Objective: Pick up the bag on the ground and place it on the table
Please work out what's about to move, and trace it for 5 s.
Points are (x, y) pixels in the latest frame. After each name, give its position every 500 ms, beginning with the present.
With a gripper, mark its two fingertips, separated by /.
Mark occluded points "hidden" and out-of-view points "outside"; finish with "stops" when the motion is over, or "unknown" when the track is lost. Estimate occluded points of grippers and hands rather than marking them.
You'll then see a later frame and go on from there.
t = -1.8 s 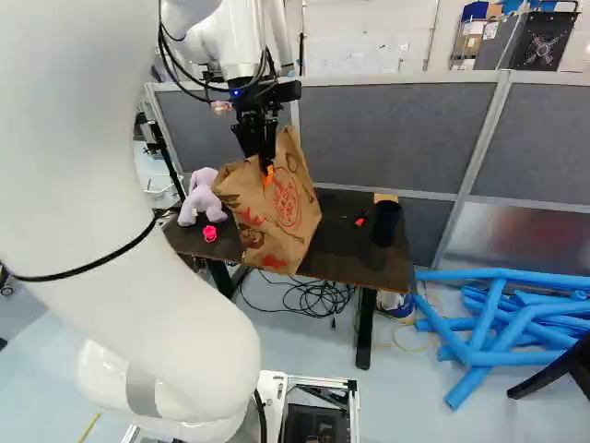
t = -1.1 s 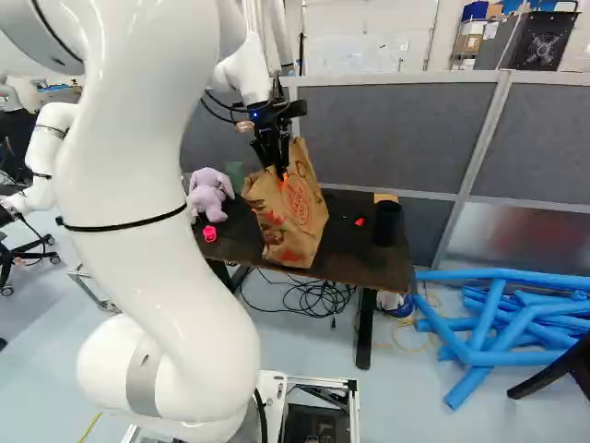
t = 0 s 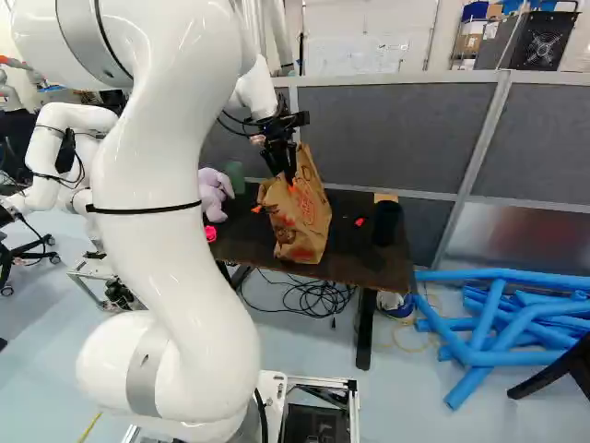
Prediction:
brown paper bag: (297, 208) (298, 209) (298, 209) (298, 209) (298, 209) (298, 209) (298, 209) (298, 209) (300, 203) (303, 196) (306, 188)
black gripper with orange fingertips: (289, 193)/(293, 192) (268, 189)/(307, 185) (266, 184)/(310, 181) (259, 176)/(302, 174) (252, 169)/(294, 167) (243, 160)/(287, 161) stops

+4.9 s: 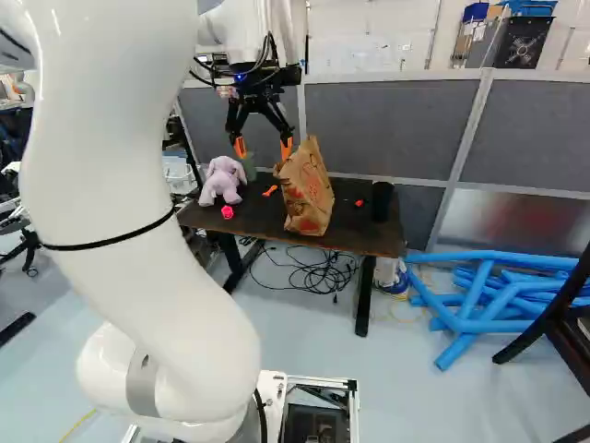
black gripper with orange fingertips: (242, 159)/(286, 161) (242, 159)/(286, 161) (242, 159)/(286, 161) (243, 160)/(286, 162) (244, 162)/(287, 164) (246, 167)/(288, 169) (249, 175)/(290, 177) (253, 182)/(292, 186) (256, 189)/(294, 194) (255, 193)/(297, 198) (256, 197)/(295, 202)

